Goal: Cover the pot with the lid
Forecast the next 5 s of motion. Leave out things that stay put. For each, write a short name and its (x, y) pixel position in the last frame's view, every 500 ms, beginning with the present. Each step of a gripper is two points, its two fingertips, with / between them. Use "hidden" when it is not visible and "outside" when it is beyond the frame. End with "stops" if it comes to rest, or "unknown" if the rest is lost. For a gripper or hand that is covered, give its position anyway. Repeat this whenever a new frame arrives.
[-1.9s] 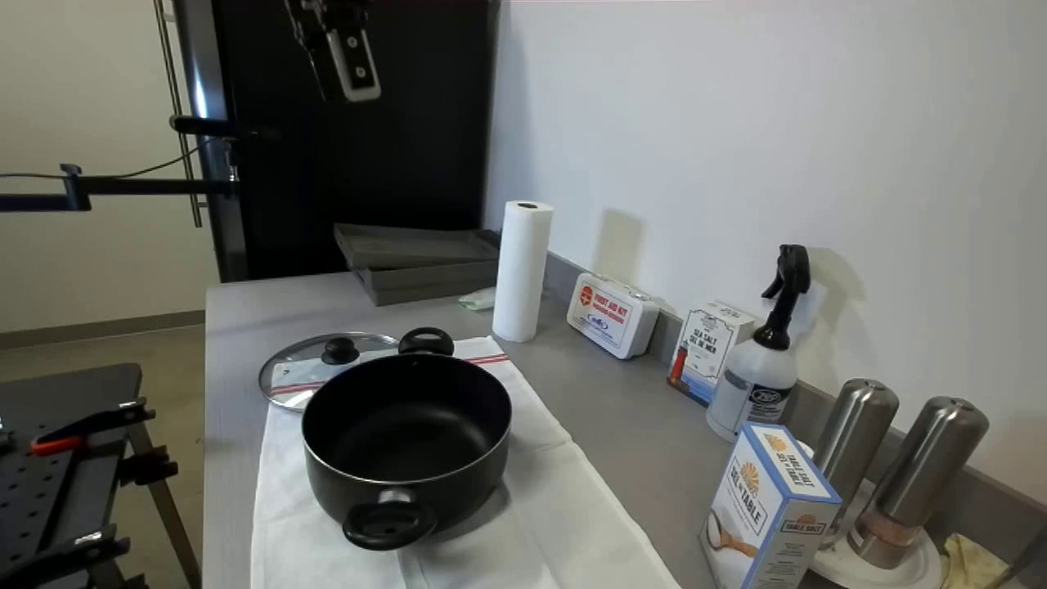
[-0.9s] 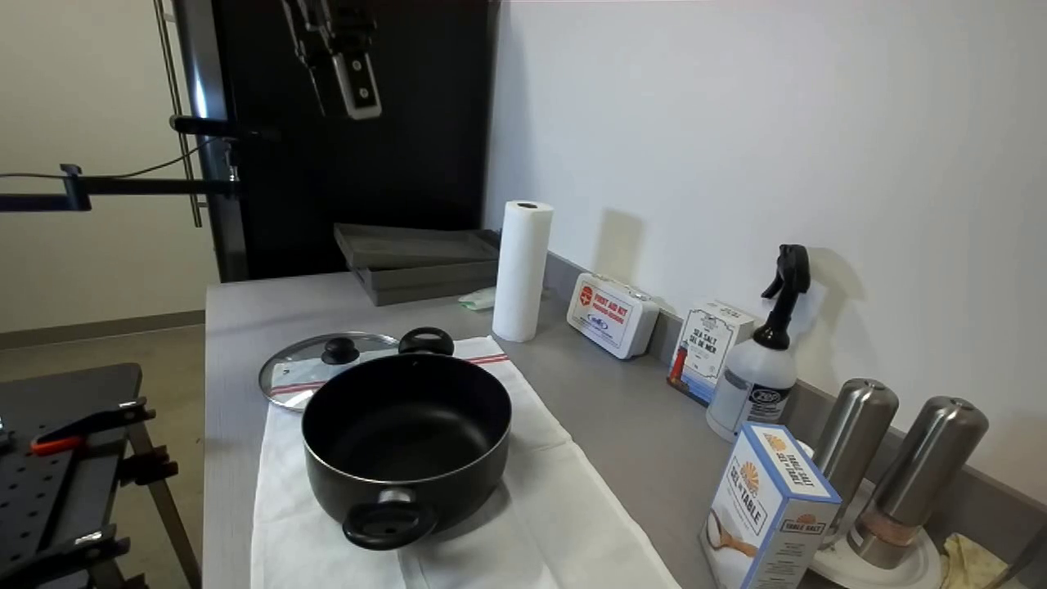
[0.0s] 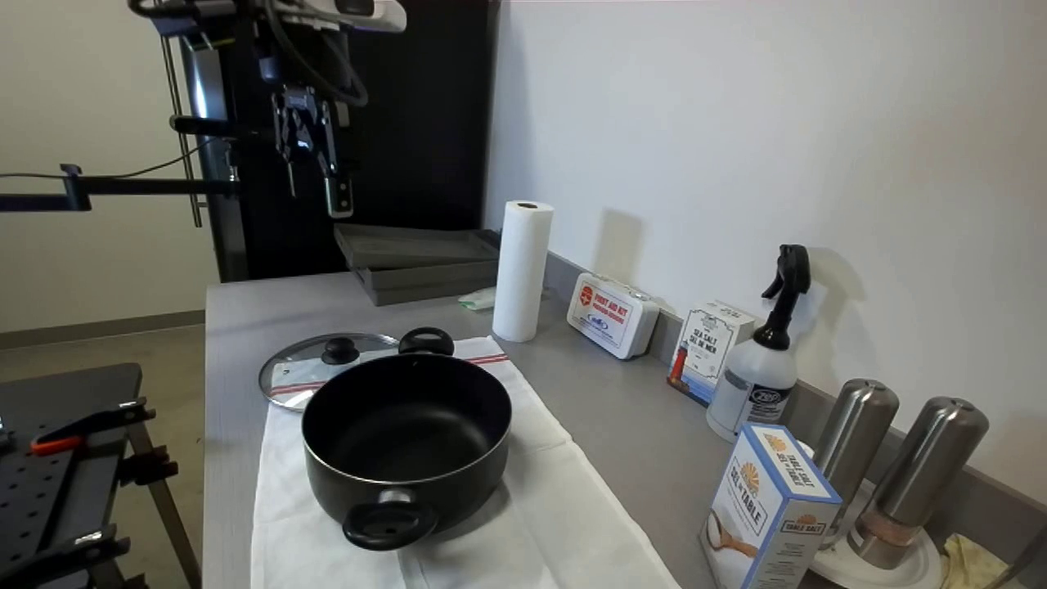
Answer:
glass lid with black knob: (335, 371) (335, 371) (335, 371) (335, 371) (335, 371) (335, 371) (335, 371) (333, 371) (331, 371) (332, 359) (322, 328)
gripper: (342, 218)/(309, 202) (326, 259)/(286, 241) (325, 300)/(278, 283) (331, 328)/(283, 313) (343, 336)/(296, 322) (357, 348)/(309, 336) (359, 353)/(311, 343) (353, 351)/(311, 343) (349, 351)/(323, 346) (349, 343)/(324, 338) (339, 309)/(313, 305)

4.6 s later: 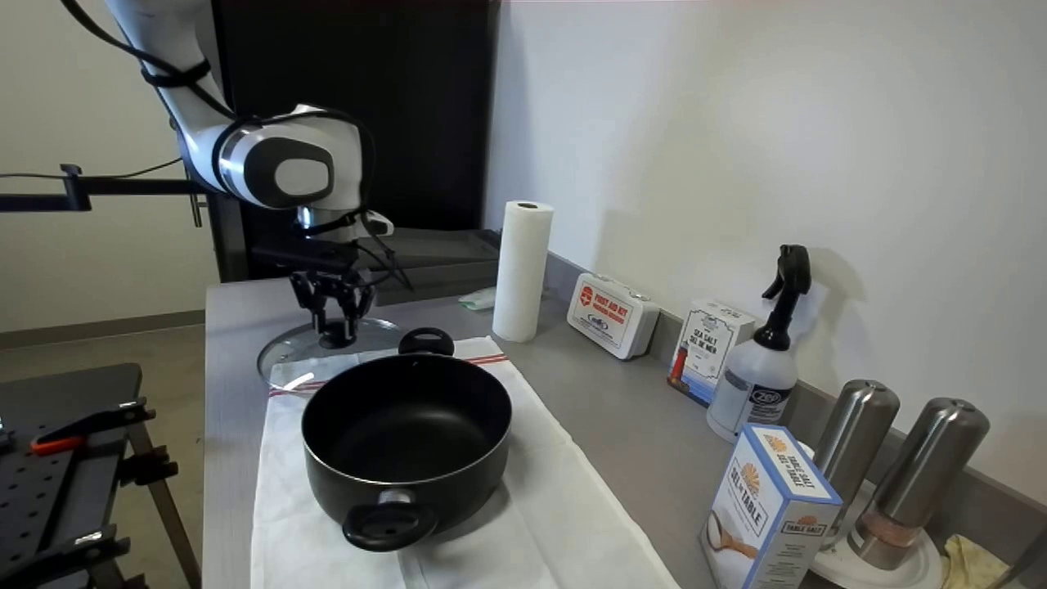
glass lid with black knob: (332, 355) (320, 322) (311, 296) (339, 304) (366, 315) (389, 343) (395, 372) (398, 389) (399, 403) (402, 413) (407, 414)
gripper: (349, 337)/(324, 332) (336, 303)/(309, 298) (328, 275)/(300, 271) (351, 269)/(323, 264) (382, 289)/(356, 280) (403, 316)/(381, 303) (408, 347)/(389, 330) (408, 367)/(390, 348) (408, 380)/(391, 360) (414, 388)/(396, 368) (419, 390)/(402, 371)

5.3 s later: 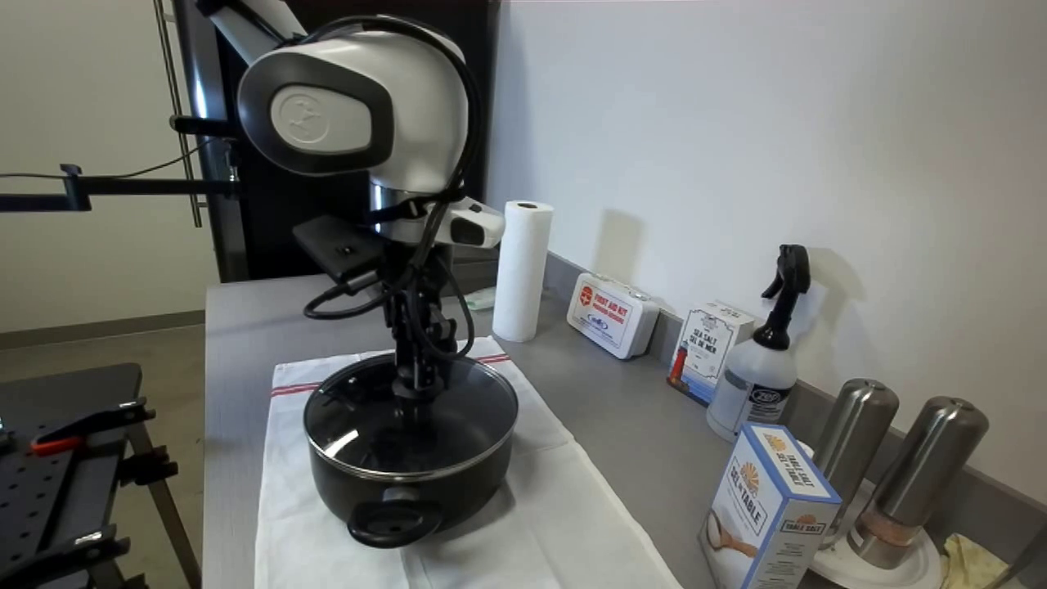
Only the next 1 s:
gripper: (423, 389)/(406, 370) (424, 385)/(408, 364) (440, 372)/(413, 338)

